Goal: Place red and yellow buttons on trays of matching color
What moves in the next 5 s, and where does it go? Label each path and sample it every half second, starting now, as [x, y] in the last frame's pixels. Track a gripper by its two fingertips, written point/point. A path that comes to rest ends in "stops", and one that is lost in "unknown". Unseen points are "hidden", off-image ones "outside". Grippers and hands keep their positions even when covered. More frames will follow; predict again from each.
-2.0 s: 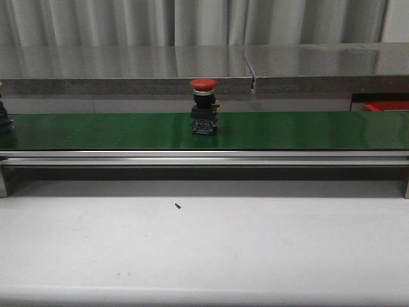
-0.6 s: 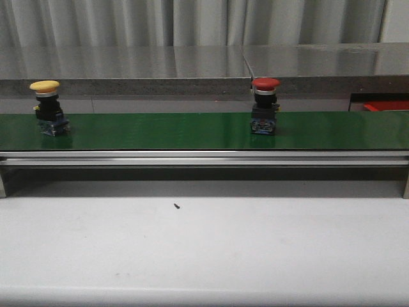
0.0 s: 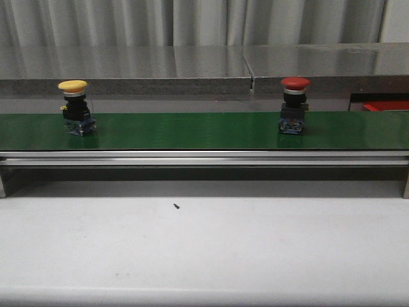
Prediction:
red push button: [294, 106] [318, 106] [342, 106] [371, 86] [392, 58] hidden hidden hidden hidden hidden hidden
yellow push button: [77, 108] [99, 107] [122, 107] [146, 107] [169, 107] [192, 107] [215, 107] [238, 107] [261, 106] [285, 106] [310, 106]
robot's right gripper: outside outside [355, 85]/[395, 85] [356, 98]/[377, 96] outside outside outside outside [404, 33]/outside [394, 16]/outside outside

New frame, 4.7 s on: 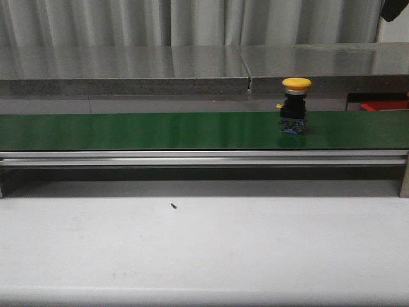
yellow push button: [294, 106] [320, 106] [347, 106] [372, 105] hidden hidden hidden hidden hidden hidden hidden
robot's right gripper: [401, 15]/outside outside outside [380, 84]/outside [387, 114]/[408, 113] outside outside outside outside outside outside

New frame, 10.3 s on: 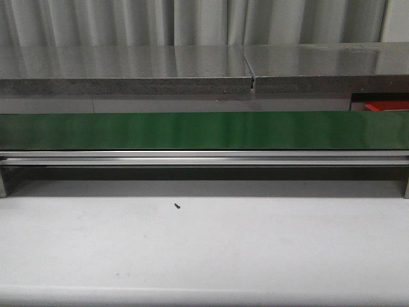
red push button: hidden hidden [6, 110] [26, 109] [48, 109] [71, 109] [98, 109] [128, 108] [150, 108] [174, 108] [198, 108]
robot's left gripper: outside outside outside outside outside outside outside outside outside outside outside/[1, 82]

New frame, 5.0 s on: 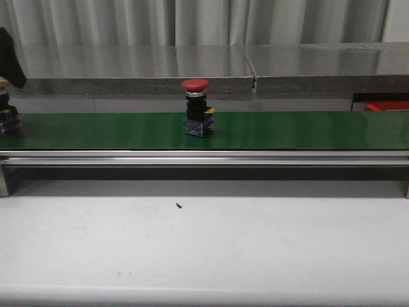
red push button: [198, 108] [222, 108] [247, 107] [271, 107] [295, 107] [321, 107] [347, 107] [368, 106] hidden hidden hidden
yellow push button: [3, 107] [24, 107] [47, 107] [69, 107] [91, 107] [115, 106] [138, 106] [163, 106] [186, 106] [209, 106] [232, 106]
robot's left gripper: outside/[1, 82] outside outside outside outside stops
robot's right gripper: outside outside outside outside outside outside [365, 85]/[408, 84] [370, 109]/[392, 107] outside outside outside

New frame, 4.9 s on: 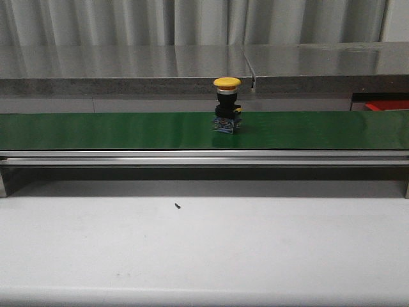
yellow push button: [228, 106] [251, 106] [273, 106] [297, 105] [323, 105] [350, 105] [369, 106] hidden hidden hidden hidden
robot's right gripper: outside outside outside outside [401, 71]/outside [351, 93]/[390, 91] [367, 98]/[387, 99] outside outside outside outside

